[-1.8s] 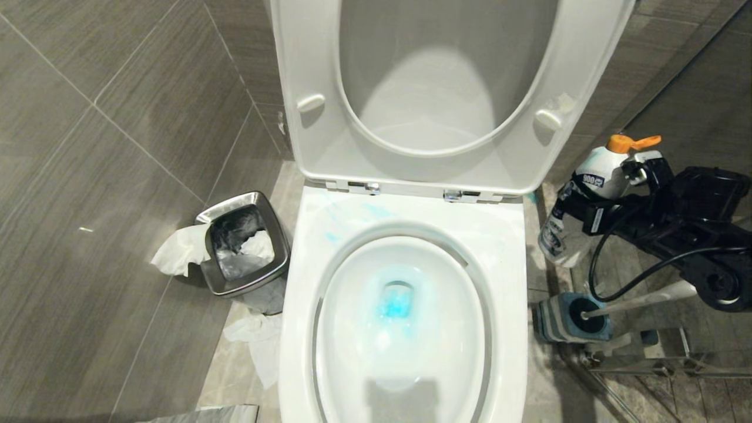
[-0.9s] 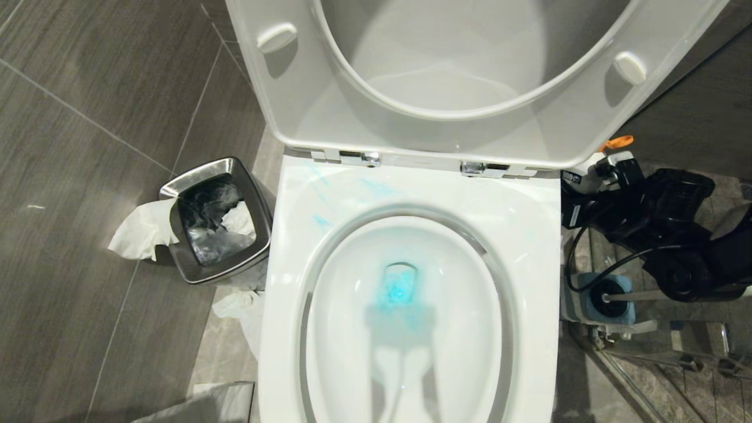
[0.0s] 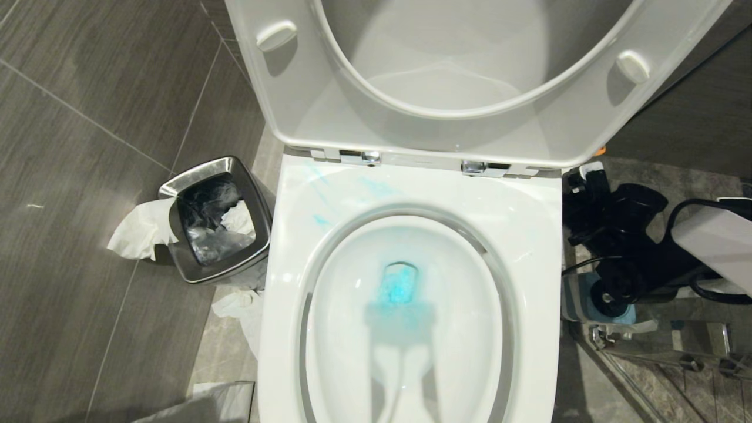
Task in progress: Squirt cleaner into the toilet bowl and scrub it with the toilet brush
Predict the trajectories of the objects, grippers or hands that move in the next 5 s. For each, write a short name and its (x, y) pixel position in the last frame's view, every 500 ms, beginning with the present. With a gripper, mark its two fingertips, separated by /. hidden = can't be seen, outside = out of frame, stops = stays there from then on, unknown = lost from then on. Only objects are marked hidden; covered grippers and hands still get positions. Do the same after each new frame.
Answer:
white cleaner bottle with orange cap: (552, 203) (540, 212) (532, 216) hidden hidden hidden hidden hidden hidden hidden hidden
robot's right gripper: (531, 185)/(551, 181) (520, 190)/(539, 186) (515, 195)/(533, 191) (515, 189)/(534, 185) (515, 188)/(534, 184) (507, 189)/(536, 183) (503, 197)/(539, 190) (500, 208)/(538, 202) (504, 211)/(543, 206) (519, 218)/(562, 213) (559, 211)/(609, 206)

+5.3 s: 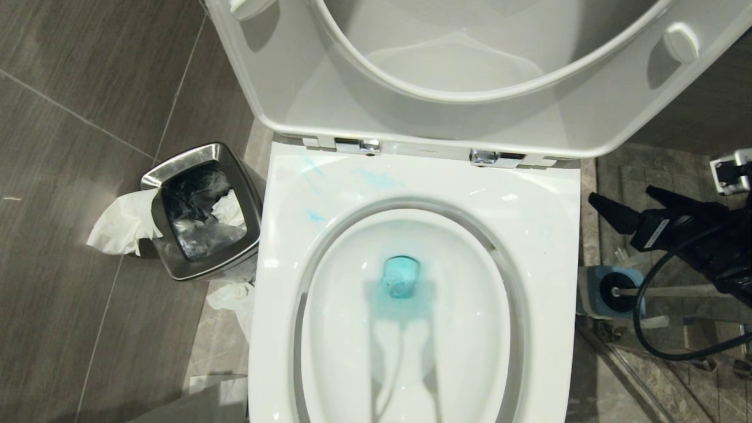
robot's right gripper: (591, 197)/(648, 192) (634, 175)/(699, 171) (662, 189)/(734, 186) (684, 221)/(735, 215) (726, 253)/(727, 253) (746, 302)/(748, 301) (732, 335)/(734, 335) outside outside outside (739, 362)/outside

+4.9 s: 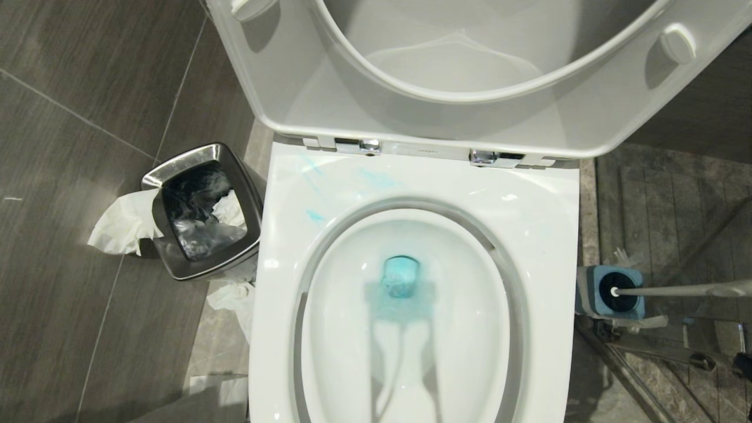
toilet brush with black bristles and white handle: (686, 290) (686, 290) (686, 290) (686, 290) (686, 290) (686, 290) (685, 284) (686, 282) (688, 277) (694, 274) (704, 280)
robot's right gripper: (745, 363)/outside (707, 346)/outside (689, 334)/outside (683, 312)/outside (679, 293)/(751, 300) (677, 281)/(750, 287) (672, 266)/(742, 271) (685, 261)/(733, 264) (709, 258)/(720, 259) (721, 262)/(733, 262) outside

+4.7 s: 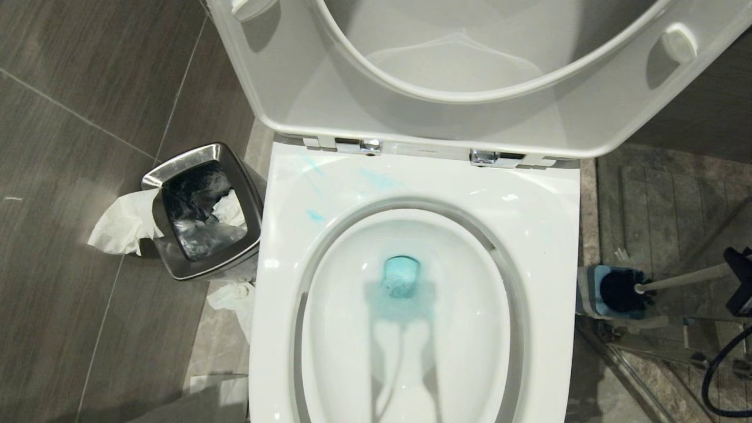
white cleaner bottle with orange cap: hidden hidden hidden hidden hidden hidden hidden (515, 231) (504, 242) (495, 255) (492, 260)
toilet brush with black bristles and white handle: (698, 275) (709, 285) (715, 276) (719, 254) (723, 224) (731, 204) (740, 195) (745, 198) (742, 195) (718, 186) (658, 130)
robot's right gripper: (735, 257)/(748, 258) outside outside outside outside outside outside outside outside outside (727, 35)/(741, 39)

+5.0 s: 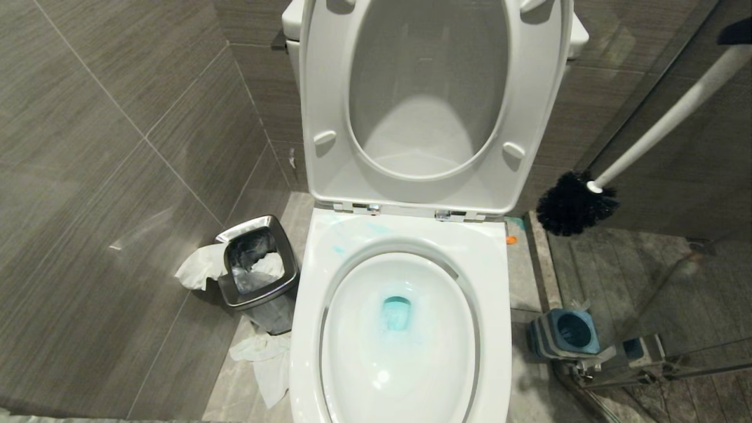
toilet brush with black bristles and white handle: (658, 130) (501, 156) (451, 207) (420, 254) (402, 288) (417, 289) (427, 291) (403, 303) (423, 270) (455, 252) (446, 280)
robot's right gripper: (727, 35)/(741, 39) (506, 108)/(520, 108) (452, 177)/(463, 177) (415, 232)/(425, 231) (409, 272)/(417, 271) (426, 243)/(437, 242) (434, 268)/(444, 267) (414, 283)/(423, 283) (432, 245)/(442, 244) (458, 233)/(469, 233) (447, 251)/(457, 252)

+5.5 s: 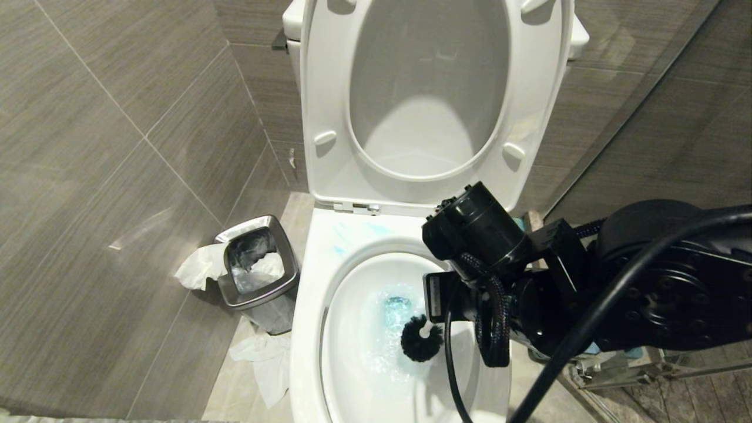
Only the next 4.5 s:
toilet brush with black bristles and white handle: (438, 307) (406, 295) (399, 249) (407, 287) (415, 325) (403, 290) (436, 259) (481, 288) (434, 264) (416, 259)
robot's right gripper: (447, 285)/(456, 285) (408, 274)/(418, 274) (409, 233)/(418, 233) (460, 251)/(469, 250) (441, 320)/(452, 318) (393, 277)/(403, 275) (437, 230)/(446, 229) (487, 286)/(497, 284) (429, 260)/(439, 259) (424, 237)/(433, 237)

